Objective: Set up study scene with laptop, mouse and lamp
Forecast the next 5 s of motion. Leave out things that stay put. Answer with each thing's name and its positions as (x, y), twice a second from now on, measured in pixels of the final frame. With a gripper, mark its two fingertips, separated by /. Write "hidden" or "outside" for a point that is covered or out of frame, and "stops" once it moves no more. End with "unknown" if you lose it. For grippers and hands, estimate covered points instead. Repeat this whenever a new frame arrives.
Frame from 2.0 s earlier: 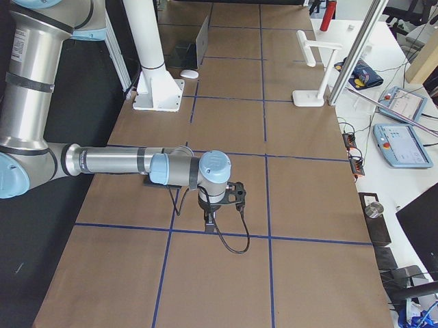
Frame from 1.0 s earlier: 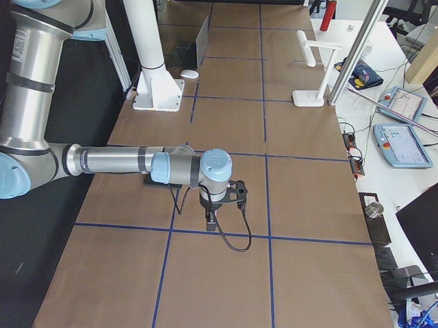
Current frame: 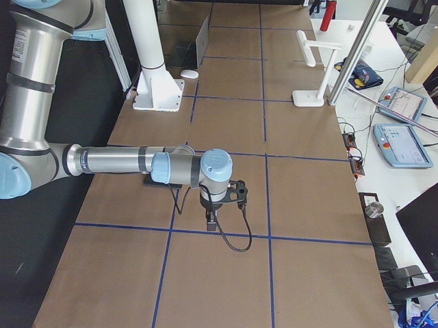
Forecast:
grey laptop: (191, 49) (191, 49) (191, 49) (191, 49) (191, 49) (191, 49) (189, 52) (197, 54) (210, 56) (222, 59) (231, 61)
robot's left gripper: outside outside (225, 15)/(212, 13) (215, 24)/(202, 22) (211, 27)/(198, 24) (209, 29)/(199, 27) (205, 28)/(204, 28) (208, 26)/(208, 26) (218, 25)/(217, 25) (235, 28)/(234, 28) (254, 34)/(254, 34)

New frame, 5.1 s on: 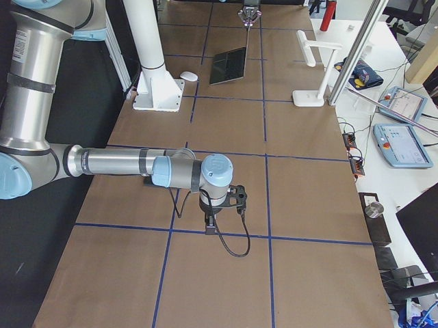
grey laptop: (231, 61) (249, 69) (262, 75) (273, 80) (277, 82) stops
robot's left gripper: (257, 35)/(256, 35) (275, 44)/(274, 44) (288, 52)/(288, 52) (289, 54)/(286, 54) (287, 48)/(275, 49) (274, 34)/(260, 36) (257, 21)/(245, 24) (245, 11)/(236, 15) (243, 9)/(234, 13) stops
robot's right gripper: (209, 207)/(209, 231) (208, 207)/(208, 231) (208, 209)/(208, 232) (208, 209)/(207, 233) (208, 209)/(208, 233) (210, 208)/(210, 231) (215, 200)/(218, 223) (217, 185)/(218, 206) (207, 169)/(205, 189) (191, 166)/(188, 185) (182, 171)/(179, 188)

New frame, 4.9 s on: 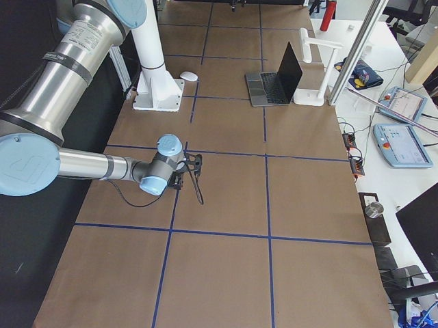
black mouse pad: hidden hidden hidden hidden hidden hidden hidden (251, 126) (256, 126) (262, 126) hidden
robot's right gripper: (184, 169)/(181, 187) (177, 178)/(175, 194) (176, 183)/(175, 189) (179, 178)/(179, 178) (197, 168)/(197, 168) (221, 152)/(221, 152) (245, 135)/(245, 135) (264, 131)/(264, 131) (274, 132)/(274, 132) (275, 128)/(273, 135) (274, 128)/(271, 142)

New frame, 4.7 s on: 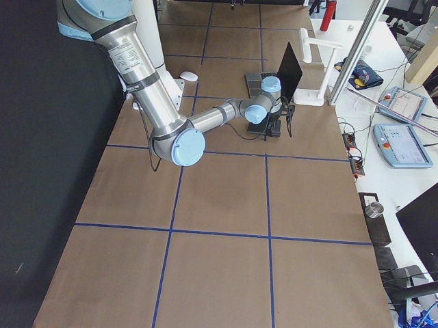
robot's left gripper: (241, 6)/(233, 10) (241, 7)/(234, 12) (236, 16)/(230, 22) (227, 31)/(221, 37) (212, 45)/(206, 52) (196, 56)/(189, 63) (192, 66)/(185, 74) (191, 69)/(184, 76) (190, 70)/(183, 78) (189, 73)/(184, 77) (190, 69)/(185, 73)
robot's right gripper: (275, 126)/(271, 137) (272, 131)/(270, 145) (263, 151)/(265, 168) (237, 182)/(242, 201) (211, 208)/(215, 231) (207, 211)/(211, 234) stops

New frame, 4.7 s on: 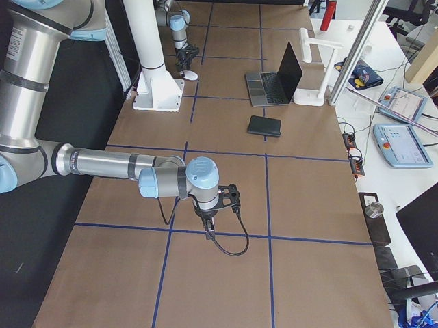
white computer mouse: (189, 75) (199, 73) (209, 71) (221, 78) (234, 91) (246, 104) (252, 120) (255, 126) stops
robot's left gripper: (188, 72)/(184, 77) (194, 66)/(189, 71) (206, 65)/(203, 70) (221, 76)/(218, 82) (237, 93)/(235, 100) (250, 111)/(250, 119) (252, 117)/(253, 125) (250, 115)/(253, 126) (251, 113)/(252, 123) (247, 94)/(245, 103) (239, 64)/(233, 72)

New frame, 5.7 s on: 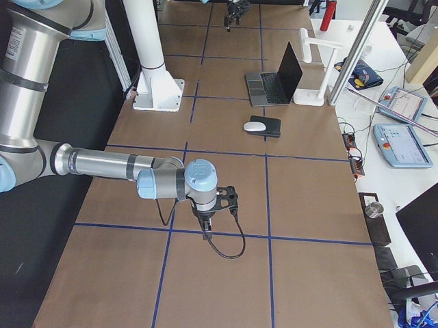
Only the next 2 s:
robot's left gripper: (237, 25)/(229, 31) (242, 1)/(235, 8) outside outside outside

